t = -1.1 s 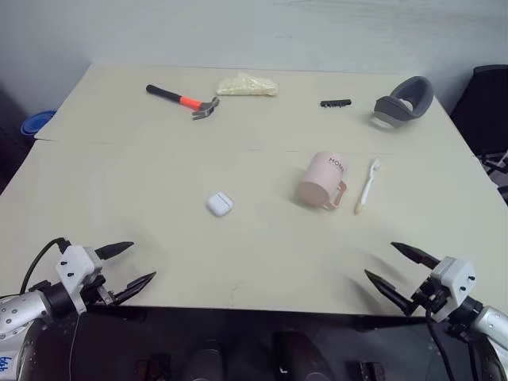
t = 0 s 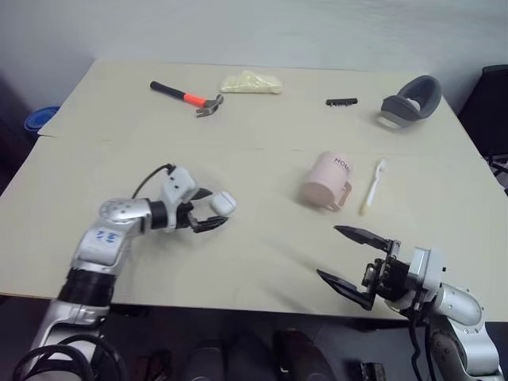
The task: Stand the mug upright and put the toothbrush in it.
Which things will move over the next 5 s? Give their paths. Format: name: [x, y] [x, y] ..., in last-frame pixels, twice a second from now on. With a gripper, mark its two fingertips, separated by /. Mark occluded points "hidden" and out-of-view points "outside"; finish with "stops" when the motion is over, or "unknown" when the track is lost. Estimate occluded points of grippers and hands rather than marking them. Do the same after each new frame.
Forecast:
white earbud case: [223, 203] [223, 204] [139, 214] [60, 222] [60, 224] [60, 225] [58, 226] [57, 226] [50, 230] [53, 228] [60, 225]
pink mug: [327, 181] [324, 180] [327, 182] [334, 183] [333, 181] [333, 179] [329, 177] [318, 176] [273, 189] [229, 194] [237, 201]
white toothbrush: [373, 187] [370, 186] [373, 189] [380, 191] [380, 189] [379, 186] [378, 185] [384, 187] [383, 188] [387, 188] [392, 191]
left gripper: [213, 193]/[229, 218] [221, 193]/[235, 214] [144, 205]/[158, 213] [91, 214]/[103, 216] [137, 212]/[149, 230] [182, 210]/[196, 243] [193, 218]/[208, 254] [190, 221]/[207, 255] [179, 213]/[199, 245] [161, 208]/[184, 237] [160, 211]/[183, 241]
right gripper: [333, 227]/[316, 269] [333, 237]/[315, 278] [326, 243]/[311, 285] [322, 238]/[312, 275] [331, 217]/[327, 241] [339, 197]/[342, 207] [345, 194]/[346, 197] [327, 188]/[329, 191] [290, 176]/[290, 181] [255, 164]/[245, 177] [327, 181]/[307, 208]

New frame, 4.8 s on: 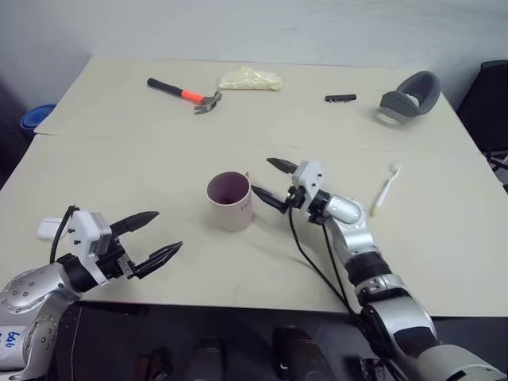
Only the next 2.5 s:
white earbud case: [53, 228] [69, 220] hidden [60, 226] [54, 232] [50, 233]
pink mug: [231, 201] [247, 202] [231, 205] [240, 203] [235, 203] [233, 203]
white toothbrush: [387, 188] [399, 196] [380, 188] [393, 190] [387, 192] [237, 114]
left gripper: [160, 213]/[183, 242] [161, 210]/[182, 239] [180, 192]/[197, 222] [190, 183]/[210, 211] [183, 198]/[204, 227] [178, 213]/[200, 240]
right gripper: [266, 160]/[251, 186] [420, 214]/[391, 240] [446, 203]/[414, 212] [382, 190]/[384, 194] [379, 185]/[380, 188] [240, 113]/[230, 120]

